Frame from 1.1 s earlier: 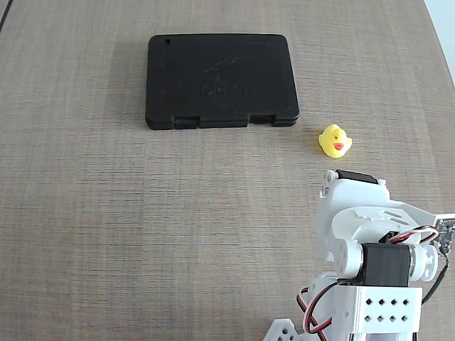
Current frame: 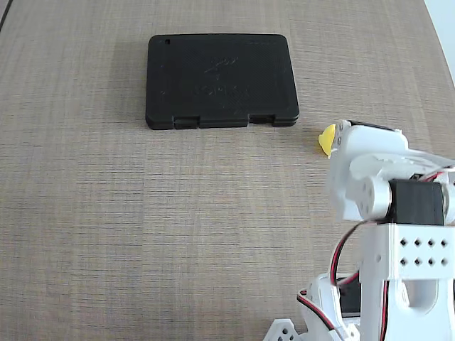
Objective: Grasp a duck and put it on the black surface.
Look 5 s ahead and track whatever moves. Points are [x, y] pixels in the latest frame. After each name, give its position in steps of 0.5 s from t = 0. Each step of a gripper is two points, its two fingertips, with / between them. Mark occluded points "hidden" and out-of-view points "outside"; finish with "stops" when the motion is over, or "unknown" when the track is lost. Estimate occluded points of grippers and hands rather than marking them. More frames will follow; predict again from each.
yellow rubber duck: [335, 141] hidden [335, 141] [333, 138] [332, 150] [336, 139] [282, 120] [237, 103] [225, 85] [215, 71] [215, 70]
gripper: [335, 150]/[335, 149] [312, 156]/[313, 125] [333, 165]/[337, 138] [333, 163]/[337, 136] [334, 160]/[335, 152] [336, 157]/[337, 150] [285, 115]/[284, 106] [224, 87]/[222, 79] [223, 84]/[221, 77] [222, 81]/[221, 73] [255, 70]/[252, 43]

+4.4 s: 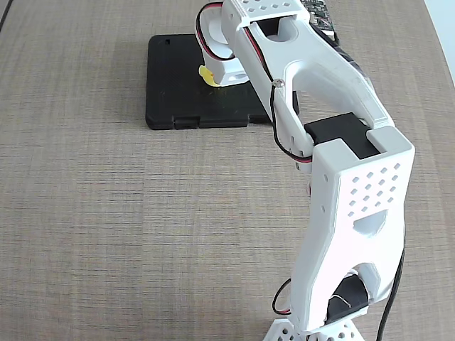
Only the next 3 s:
gripper: [222, 81]/[221, 74] [244, 80]/[240, 54] [311, 101]/[312, 83] [346, 162]/[346, 162] [334, 191]/[334, 191] stops

